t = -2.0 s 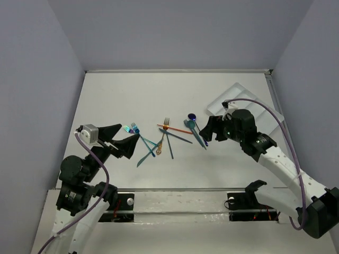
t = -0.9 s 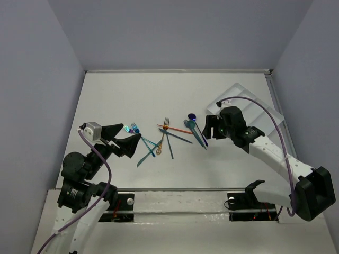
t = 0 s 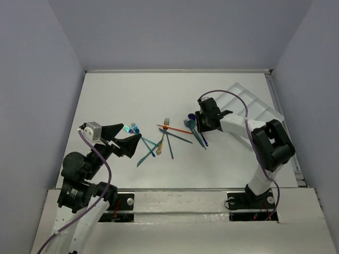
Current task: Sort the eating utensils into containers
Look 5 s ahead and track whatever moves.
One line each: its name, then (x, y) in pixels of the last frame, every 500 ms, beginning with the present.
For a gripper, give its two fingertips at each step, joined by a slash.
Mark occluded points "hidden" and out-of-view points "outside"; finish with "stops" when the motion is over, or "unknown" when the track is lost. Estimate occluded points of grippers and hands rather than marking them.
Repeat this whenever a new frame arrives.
shiny purple spoon: (198, 127) (198, 126) (201, 105) (223, 90) (233, 89) (231, 94) (227, 98) stops
right gripper: (197, 127)/(200, 132) (197, 128)/(200, 129) (201, 113)/(203, 114) (215, 98)/(218, 100) (222, 96)/(225, 98) (222, 100)/(224, 102) (220, 102)/(223, 104) (214, 108)/(219, 113) (200, 129)/(205, 135) (193, 138)/(198, 143) (191, 138)/(196, 141)

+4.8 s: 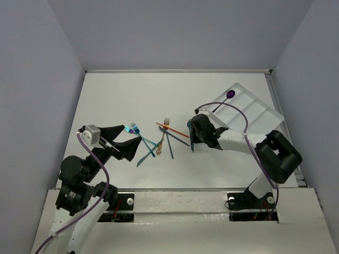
teal plastic spoon: (193, 133) (193, 132) (195, 131) (209, 110) (225, 95) (228, 94) (226, 98) (224, 101) stops
right gripper: (191, 138)/(197, 142) (191, 138)/(196, 140) (193, 137)/(196, 138) (207, 117)/(209, 118) (220, 99)/(222, 101) (223, 96)/(225, 98) (220, 94)/(224, 99) (210, 99)/(217, 106) (185, 126)/(191, 132) (186, 133)/(191, 137) (189, 133)/(192, 135)

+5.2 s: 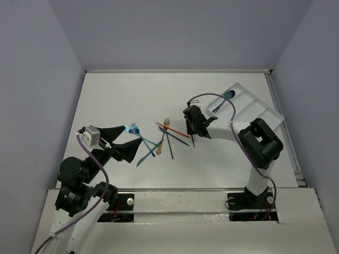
dark teal plastic fork: (191, 131) (219, 99) (251, 116) (248, 120) stops
shiny blue metal fork: (142, 139) (142, 139) (142, 139) (142, 139) (142, 139) (142, 139) (142, 139) (142, 139) (143, 139) (141, 138) (142, 131)
left gripper: (125, 126)/(142, 139) (124, 126)/(141, 139) (124, 127)/(141, 139) (124, 127)/(141, 139) (124, 127)/(141, 139) (124, 126)/(141, 138) (104, 126)/(125, 127) (97, 128)/(118, 125) (101, 127)/(120, 126) stops
right gripper: (190, 133)/(192, 134) (216, 105)/(219, 106) (248, 115)/(250, 117) (241, 114)/(247, 120) (220, 110)/(227, 117) (167, 137)/(171, 144) (136, 137)/(144, 148) (138, 138)/(144, 147) (141, 141)/(144, 148) (141, 143)/(144, 146) (144, 138)/(146, 140)

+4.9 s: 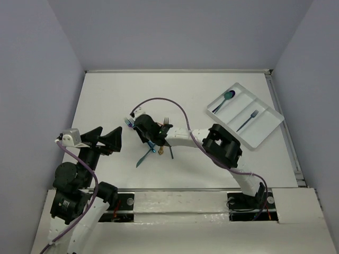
iridescent metal fork: (138, 133) (142, 118) (163, 106) (218, 101) (250, 108) (253, 112) (251, 110) (247, 115) stops
shiny blue metal fork: (141, 134) (145, 121) (166, 108) (219, 104) (250, 110) (254, 113) (252, 111) (249, 115) stops
right gripper: (143, 140)/(145, 142) (147, 131)/(150, 132) (166, 121)/(168, 123) (212, 114)/(215, 116) (243, 114)/(245, 116) (248, 114)/(251, 117) (246, 110)/(249, 114) (245, 109)/(250, 116) (207, 111)/(214, 119) (174, 127)/(178, 135) (167, 131)/(172, 140)

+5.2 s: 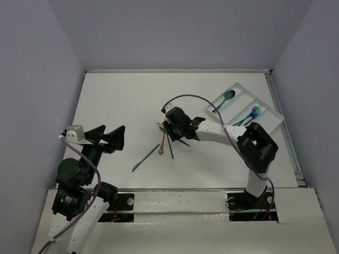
dark blue plastic knife: (173, 136) (174, 137) (174, 136) (211, 123) (251, 114) (263, 128) (264, 134) stops
left gripper: (105, 125)/(124, 126) (105, 125)/(125, 126) (105, 125)/(125, 126) (104, 126)/(124, 128) (103, 128)/(123, 131) (103, 130)/(122, 133) (103, 130)/(122, 133) (102, 128)/(121, 129) (97, 127)/(117, 123) (93, 128)/(113, 123) (93, 128)/(113, 124)
right gripper: (166, 131)/(173, 141) (172, 137)/(175, 140) (174, 138)/(177, 140) (210, 127)/(212, 129) (247, 118)/(250, 120) (261, 127)/(263, 130) (256, 122)/(264, 131) (199, 120)/(208, 131) (149, 137)/(159, 149) (141, 143)/(157, 152) (141, 151)/(155, 156)

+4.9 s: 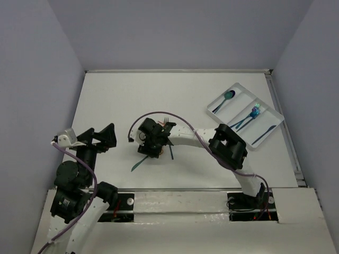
teal plastic knife: (145, 158) (137, 150) (139, 140) (194, 102) (253, 105) (267, 126) (265, 127) stops
left gripper: (93, 128)/(113, 124) (94, 128)/(113, 124) (94, 129)/(113, 125) (95, 130)/(115, 129) (95, 131)/(114, 132) (96, 131)/(115, 133) (97, 131)/(115, 133) (97, 131)/(116, 132) (100, 129)/(120, 129) (102, 128)/(122, 128) (103, 128)/(122, 128)
right gripper: (139, 151)/(156, 157) (146, 151)/(152, 153) (148, 144)/(151, 147) (195, 119)/(197, 122) (241, 121)/(244, 123) (257, 131)/(259, 134) (249, 128)/(255, 135) (214, 119)/(220, 127) (182, 121)/(188, 130) (167, 125)/(175, 135) (169, 127)/(177, 134)

